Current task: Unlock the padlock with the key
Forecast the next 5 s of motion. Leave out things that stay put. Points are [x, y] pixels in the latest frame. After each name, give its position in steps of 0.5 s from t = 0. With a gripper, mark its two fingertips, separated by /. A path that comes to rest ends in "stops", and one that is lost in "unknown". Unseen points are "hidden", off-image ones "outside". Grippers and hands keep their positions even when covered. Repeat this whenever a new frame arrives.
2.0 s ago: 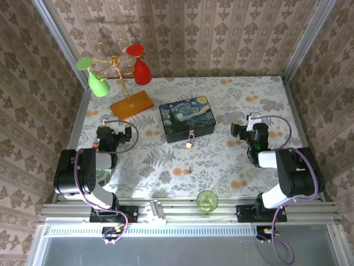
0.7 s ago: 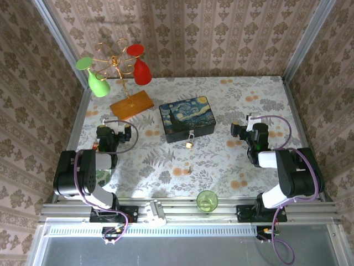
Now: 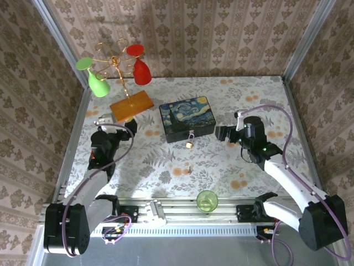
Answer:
small metal key: [190, 170] hidden hidden hidden hidden hidden hidden hidden [193, 150] [196, 149] [196, 149]
robot's left gripper: [113, 119]/[132, 118] [148, 134]/[164, 137] [152, 144]/[168, 148] [152, 146]/[168, 150] [152, 147]/[168, 150] [152, 147]/[168, 151] [153, 148]/[169, 151] [156, 147]/[171, 148] [172, 140]/[184, 142] [186, 138]/[195, 140] [190, 139]/[196, 140]
robot's right gripper: [219, 127]/[237, 126] [195, 159]/[210, 156] [183, 168]/[191, 166] [187, 170]/[194, 168] [188, 172]/[194, 171] [190, 172]/[194, 171] [192, 171]/[193, 171] [191, 171]/[192, 171] [193, 154]/[193, 154] [198, 151]/[198, 151] [197, 152]/[198, 152]

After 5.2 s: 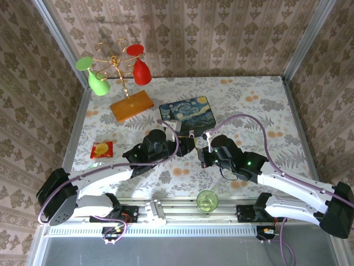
small metal key: [196, 149] [197, 147] [198, 146] [197, 145] [198, 141] [195, 140] stops
robot's left gripper: [190, 139]/[196, 140] [193, 142]/[197, 143] [195, 141]/[197, 142] [195, 141]/[195, 141] [199, 139]/[199, 139] [195, 136]/[196, 136] [193, 131]/[193, 131] [192, 132]/[192, 132] [193, 132]/[193, 132] [193, 132]/[193, 132] [187, 127]/[193, 135]
robot's right gripper: [198, 151]/[198, 151] [198, 149]/[199, 149] [198, 149]/[199, 148] [196, 149]/[207, 147] [203, 139]/[211, 136] [198, 139]/[200, 136] [195, 140]/[195, 138] stops

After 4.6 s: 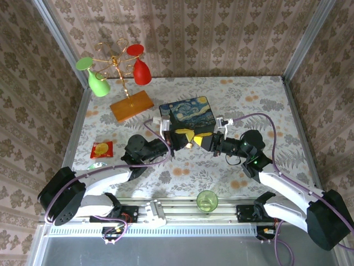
small metal key: [192, 138] [194, 139] [207, 143] [214, 146] [216, 147] [217, 149] [217, 149] [215, 148] [208, 149] [200, 148] [194, 145]
brass padlock: [190, 142] [190, 142] [190, 142] hidden hidden hidden hidden hidden hidden hidden [185, 130]
robot's left gripper: [193, 132]/[193, 132] [181, 125]/[189, 134] [176, 134]/[191, 139] [183, 140]/[197, 143] [179, 137]/[193, 138] [185, 139]/[195, 140] [187, 141]/[193, 142] [189, 140]/[192, 140] [188, 140]/[190, 139] [186, 137]/[187, 137] [187, 134]/[188, 133]
robot's right gripper: [195, 138]/[195, 138] [196, 140]/[196, 140] [208, 145]/[209, 146] [216, 148]/[216, 149] [218, 149]/[218, 149] [218, 151]/[218, 151] [218, 151]/[219, 151] [218, 151]/[218, 151] [210, 152]/[210, 152] [201, 150]/[201, 150] [196, 147]/[196, 147]

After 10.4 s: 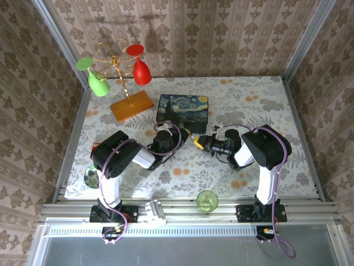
robot's right gripper: [194, 140]/[194, 140] [194, 139]/[194, 139] [193, 135]/[193, 135] [194, 133]/[194, 134] [197, 134]/[197, 134] [196, 134]/[196, 134] [195, 134]/[195, 134] [193, 141]/[197, 143] [198, 145]/[202, 146] [192, 143]/[195, 143] [191, 146]/[193, 145]

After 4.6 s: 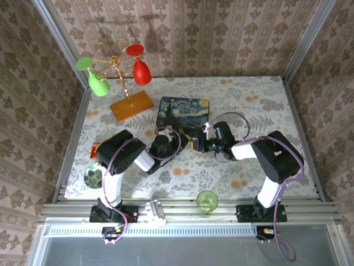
brass padlock: [186, 135] [187, 136] [187, 136] [187, 137] [186, 137] [187, 137] [185, 138] [186, 136] [183, 138] [181, 138] [179, 138]
Starry Night tin box: [183, 116] [183, 117] [184, 117] [184, 117] [184, 117] [184, 117] [182, 119] [181, 116] [175, 118] stops
robot's left gripper: [189, 138]/[190, 138] [189, 139]/[190, 138] [189, 139]/[190, 138] [190, 139]/[190, 138] [189, 140]/[190, 139] [190, 140]/[190, 139] [187, 141]/[188, 139] [179, 142]/[181, 141] [176, 140]/[180, 138] [170, 137]/[174, 135] [164, 135]/[169, 134]
robot's right gripper: [192, 144]/[195, 143] [191, 145]/[193, 144] [192, 145]/[195, 143] [192, 145]/[197, 141] [193, 145]/[193, 144] [193, 146]/[193, 145] [191, 146]/[191, 146] [192, 143]/[192, 143] [190, 144]/[191, 144] [189, 146]/[194, 145] [183, 140]/[190, 138]

